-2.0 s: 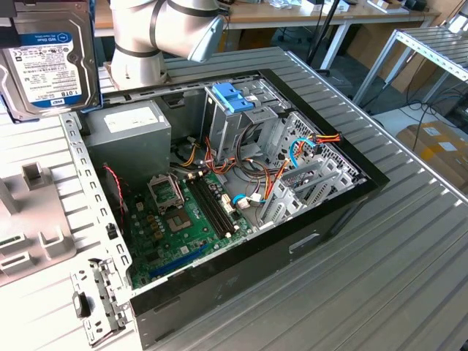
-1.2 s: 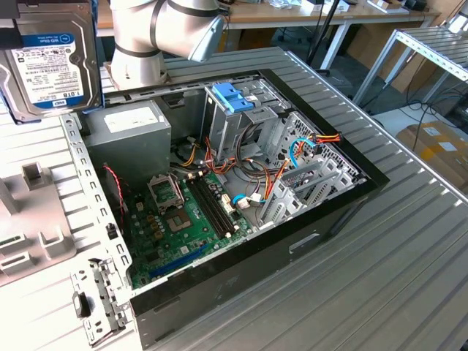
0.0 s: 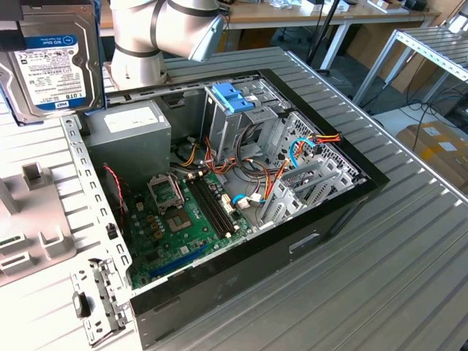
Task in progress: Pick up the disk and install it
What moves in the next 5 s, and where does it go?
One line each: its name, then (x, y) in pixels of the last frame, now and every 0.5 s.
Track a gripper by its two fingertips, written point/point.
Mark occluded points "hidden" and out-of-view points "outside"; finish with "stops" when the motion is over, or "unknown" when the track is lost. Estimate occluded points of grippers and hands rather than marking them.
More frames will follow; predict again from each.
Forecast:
hard disk in blue caddy: (49, 59) (50, 60) (51, 60) (52, 61) (54, 62) (55, 63) (57, 63) (58, 64) (59, 64) stops
gripper: (13, 42)/(20, 59) (14, 43)/(22, 60) (16, 43)/(23, 61) (17, 44)/(24, 61) (19, 45)/(26, 62) (21, 45)/(28, 62) (22, 46)/(29, 63) (23, 46)/(31, 64) (25, 47)/(32, 65) stops

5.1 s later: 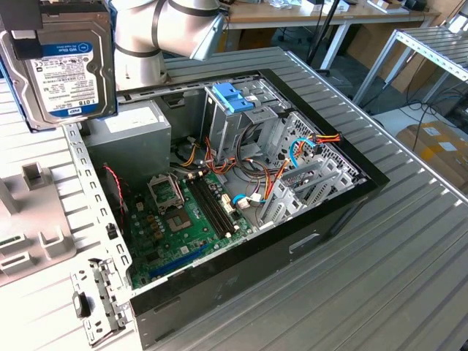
hard disk in blue caddy: (62, 67) (65, 67) (67, 68) (69, 68) (71, 69) (73, 70) (76, 70) (80, 71) (83, 71) (86, 71) (89, 71)
gripper: (28, 49)/(36, 66) (32, 50)/(40, 67) (35, 50)/(43, 67) (37, 51)/(45, 68) (39, 51)/(47, 69) (41, 53)/(49, 70) (47, 54)/(56, 72) (50, 55)/(59, 72) (53, 55)/(62, 72) (56, 55)/(65, 72) (59, 55)/(68, 72)

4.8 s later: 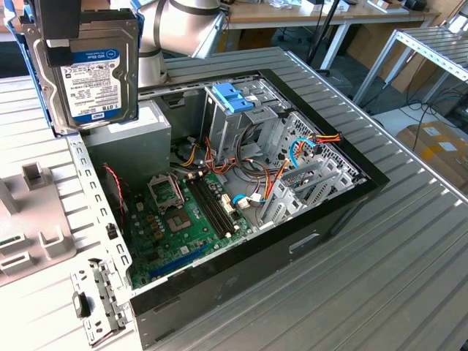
hard disk in blue caddy: (88, 71) (91, 71) (96, 71) (99, 71) (102, 72) (105, 72) (106, 74) (108, 75) (110, 76) (112, 78) (114, 79)
gripper: (58, 55)/(67, 72) (63, 55)/(72, 72) (67, 55)/(76, 72) (71, 54)/(80, 72) (74, 55)/(83, 72) (76, 56)/(85, 73) (78, 58)/(87, 75) (81, 60)/(90, 77) (82, 60)/(92, 78) stops

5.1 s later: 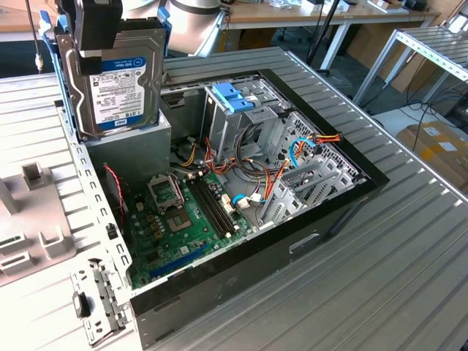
hard disk in blue caddy: (114, 79) (116, 80) (117, 81) (119, 81) (121, 82) (124, 83) (126, 84) (128, 85) (131, 85) (134, 86) (136, 86)
gripper: (86, 62)/(95, 80) (88, 63)/(97, 81) (89, 64)/(99, 82) (91, 65)/(100, 83) (93, 66)/(103, 83) (96, 66)/(106, 84) (99, 67)/(108, 84) (101, 67)/(111, 85) (104, 68)/(114, 86) (106, 68)/(116, 86) (109, 69)/(119, 87)

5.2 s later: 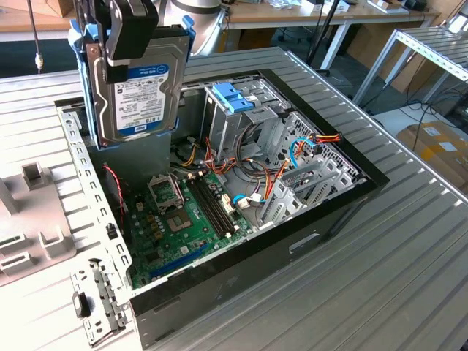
hard disk in blue caddy: (137, 86) (141, 88) (146, 88) (148, 91) (151, 93) (153, 95) (156, 96) (159, 98) (161, 100) (164, 101) (167, 103)
gripper: (110, 69)/(120, 87) (115, 69)/(125, 87) (119, 70)/(130, 88) (123, 72)/(134, 90) (126, 75)/(137, 92) (129, 77)/(140, 95) (131, 79)/(142, 97) (134, 80)/(145, 98) (136, 81)/(147, 100) (140, 84)/(151, 102) (142, 85)/(154, 104)

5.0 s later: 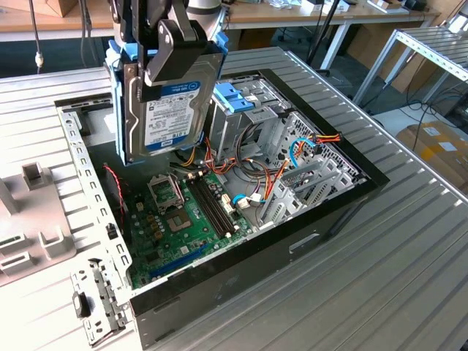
hard disk in blue caddy: (167, 103) (169, 104) (173, 107) (177, 110) (181, 112) (184, 114) (186, 115) (190, 116) (192, 118) (194, 119) (197, 120)
gripper: (142, 85)/(154, 104) (145, 87)/(156, 106) (148, 89)/(160, 108) (152, 92)/(164, 111) (157, 95)/(169, 114) (160, 96)/(172, 115) (163, 98)/(175, 117) (167, 100)/(179, 119) (169, 101)/(182, 120) (172, 102)/(185, 122) (175, 103)/(188, 123)

